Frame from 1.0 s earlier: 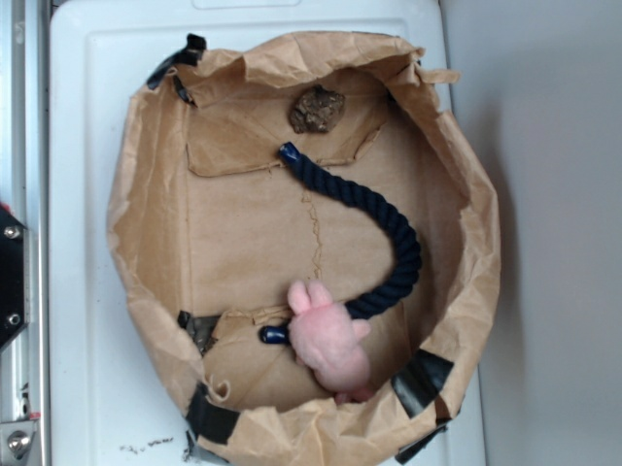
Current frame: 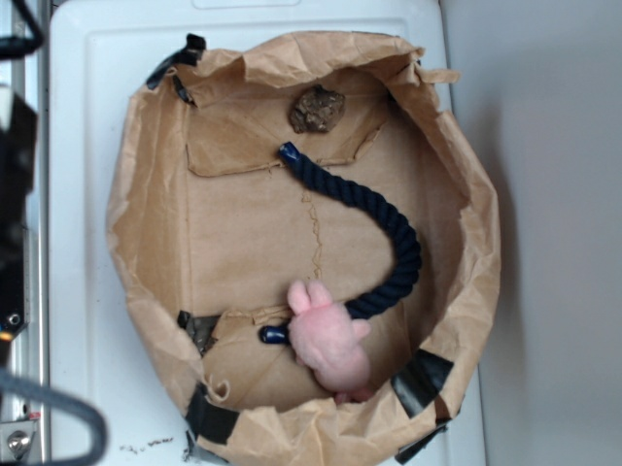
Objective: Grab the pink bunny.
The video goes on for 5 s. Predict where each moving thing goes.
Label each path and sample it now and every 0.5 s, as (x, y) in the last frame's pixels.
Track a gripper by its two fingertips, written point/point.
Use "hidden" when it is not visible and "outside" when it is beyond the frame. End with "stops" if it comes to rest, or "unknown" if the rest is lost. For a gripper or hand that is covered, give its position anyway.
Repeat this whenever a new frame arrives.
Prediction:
black robot gripper: outside outside (190, 155)/(270, 175) (325, 102)/(405, 128) (309, 105)/(387, 138) (262, 121)/(339, 160) (216, 138)/(292, 183) (193, 204)/(271, 255) (187, 282)/(264, 336) (196, 322)/(272, 372) (198, 330)/(274, 379)

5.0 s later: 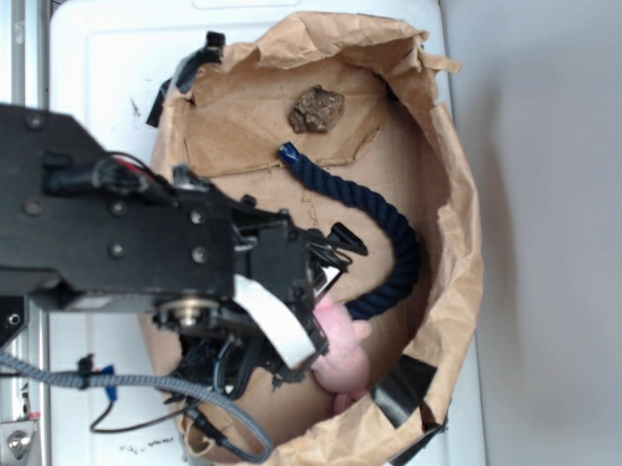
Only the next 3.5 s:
black robot gripper: (198, 330)/(274, 379) (231, 303)/(308, 346) (273, 282)/(351, 317) (322, 271)/(399, 304) (301, 258)/(383, 289) (292, 262)/(373, 293) (303, 291)/(380, 321) (314, 319)/(387, 349)

